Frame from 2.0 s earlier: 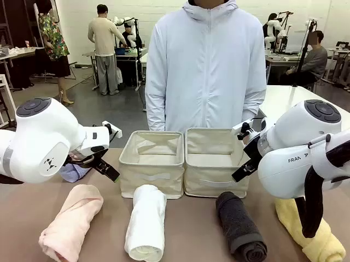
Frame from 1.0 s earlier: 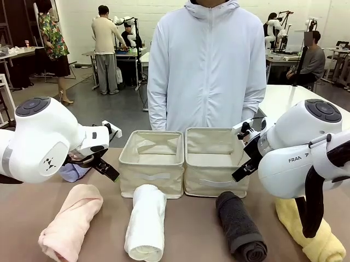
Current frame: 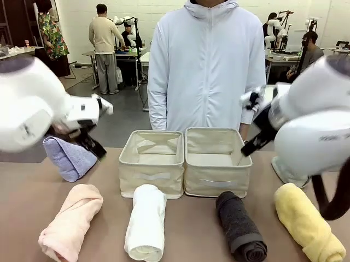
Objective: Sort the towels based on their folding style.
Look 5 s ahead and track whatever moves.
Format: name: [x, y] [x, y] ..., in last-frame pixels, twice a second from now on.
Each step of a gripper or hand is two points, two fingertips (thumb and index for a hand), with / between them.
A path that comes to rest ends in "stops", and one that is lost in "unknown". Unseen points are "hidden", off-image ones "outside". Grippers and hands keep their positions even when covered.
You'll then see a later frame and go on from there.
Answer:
pink rolled towel: [71, 224] [71, 224] [71, 224] [71, 224] [71, 224] [71, 224] [71, 224] [71, 224] [71, 225] [77, 189] [200, 118]
left gripper: [103, 158]/[97, 155] [88, 122]/[82, 117] [73, 111]/[67, 107] [40, 99]/[35, 97] [15, 89]/[9, 88] [17, 83]/[12, 83] [7, 81]/[26, 83] [4, 80]/[22, 82] [4, 80]/[22, 82] [4, 80]/[22, 82] [30, 108]/[31, 103]
right gripper: [242, 155]/[248, 153] [256, 113]/[262, 111] [257, 111]/[262, 110] outside outside outside outside outside outside outside outside
hand on the left: outside outside outside outside outside [178, 130]/[174, 136] [153, 114]/[145, 128] [100, 207]/[59, 219] [88, 223]/[56, 237] [97, 180]/[70, 182] [205, 102]/[197, 121]

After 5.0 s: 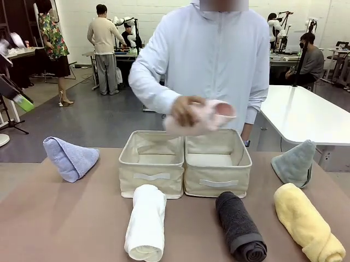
pink rolled towel: [200, 118] [211, 136] [214, 149] [213, 153] stops
blue triangular folded towel: [70, 159] [70, 159] [70, 159] [70, 159] [70, 159] [70, 159] [70, 159] [70, 159] [70, 159] [69, 158] [62, 148]
left gripper: [30, 108]/[31, 103] [45, 136]/[35, 132] [52, 146]/[38, 143] [52, 146]/[36, 142] [53, 147]/[34, 143] [55, 148]/[34, 145] [57, 148]/[36, 145] [66, 149]/[47, 146] [65, 150]/[49, 148] [58, 150]/[54, 148] [50, 137]/[46, 135]
hand on the left: [205, 102]/[197, 121] [224, 125]/[221, 137] [227, 143]/[230, 152] [200, 139]/[201, 147] [176, 129]/[172, 136] outside outside outside outside outside [190, 119]/[190, 131]

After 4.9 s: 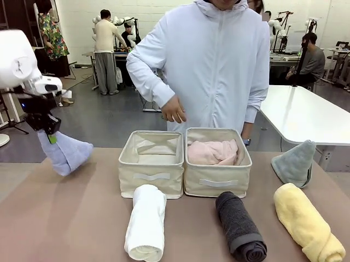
dark gray rolled towel: [241, 227] [241, 227] [241, 227] [237, 202] [230, 161] [223, 141] [217, 153] [212, 163] stops
blue triangular folded towel: [64, 152] [52, 132] [40, 112] [42, 102] [53, 99] [66, 101] [84, 109] [105, 116] [135, 118] [140, 119] [145, 137]
left gripper: [53, 142]/[49, 140] [37, 119]/[33, 117] [21, 97]/[18, 95] [20, 85]/[17, 83] [29, 81]/[26, 78] [42, 81]/[39, 79] [63, 90]/[60, 87] [86, 97]/[83, 94] [120, 100]/[119, 97] [125, 101]/[125, 98] [131, 119]/[132, 116]
hand on the left: [184, 111]/[185, 121] [213, 151]/[208, 171] [241, 190]/[230, 220] [248, 183]/[237, 213] [242, 146]/[235, 168] [235, 129]/[232, 145] [226, 142]/[227, 156] [220, 151]/[223, 163] [224, 144]/[221, 154] outside outside

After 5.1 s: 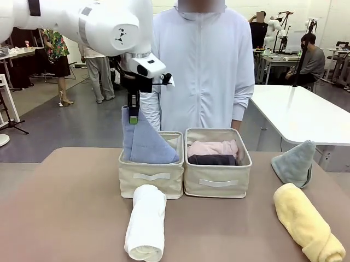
yellow rolled towel: [308, 224] [308, 224] [308, 224] [308, 224] [308, 224] [308, 224] [308, 225] [304, 223] [280, 191] [226, 134] [216, 152]
blue triangular folded towel: [146, 141] [144, 152] [142, 160] stops
left gripper: [133, 123]/[133, 120] [135, 136]/[136, 133] [133, 150]/[134, 147] [133, 157]/[134, 154] [133, 159]/[135, 154] [134, 158]/[136, 153] [130, 142]/[132, 136] [110, 108]/[111, 101] [69, 108]/[69, 101] [60, 120]/[60, 112] [55, 108]/[53, 100]
hand on the right: outside outside outside outside outside outside [283, 196]/[316, 204] [283, 217]/[324, 226] [266, 179]/[298, 196] [229, 118]/[232, 142] [207, 140]/[219, 160]

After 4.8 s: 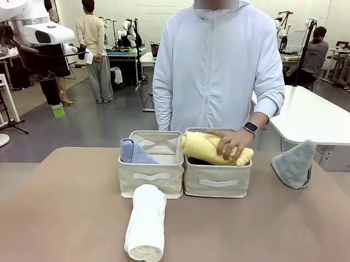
yellow rolled towel: [216, 149] [215, 157] [217, 163] [218, 168] stops
left gripper: [59, 116]/[59, 108] [49, 94]/[44, 88] [35, 95]/[30, 91] [24, 99]/[20, 95] [24, 111]/[26, 103] [24, 123]/[32, 111] [23, 132]/[36, 117] [22, 130]/[36, 115] [20, 128]/[35, 112] stops
hand on the right: [208, 132]/[219, 154] [207, 152]/[219, 168] [211, 161]/[221, 172] [214, 168]/[223, 176] outside outside outside outside outside outside outside

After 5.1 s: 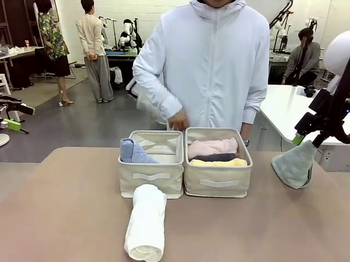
white rolled towel: [147, 223] [147, 223] [147, 225] [155, 215] [176, 178] [191, 136] [198, 129] [209, 132] [214, 138] [215, 144] [216, 149]
gray-green triangular folded towel: [295, 165] [295, 165] [295, 165] [295, 165] [295, 165] [296, 165] [295, 166] [295, 166] [287, 149] [285, 138] [284, 134]
right gripper: [295, 144]/[314, 146] [294, 151]/[314, 156] [294, 152]/[314, 156] [293, 152]/[313, 156] [294, 152]/[314, 157] [299, 155]/[317, 159] [305, 159]/[315, 161] [307, 159]/[312, 160] [300, 139]/[305, 140] [300, 126]/[305, 127] [301, 120]/[306, 121]
hand on the left: [188, 127]/[182, 132] [173, 172]/[154, 181] [166, 201]/[140, 215] [167, 204]/[139, 224] [179, 161]/[162, 182] [189, 119]/[188, 138] [197, 114]/[203, 130] [211, 120]/[220, 134] [219, 127]/[226, 140] [220, 135]/[227, 149] [221, 142]/[226, 156]

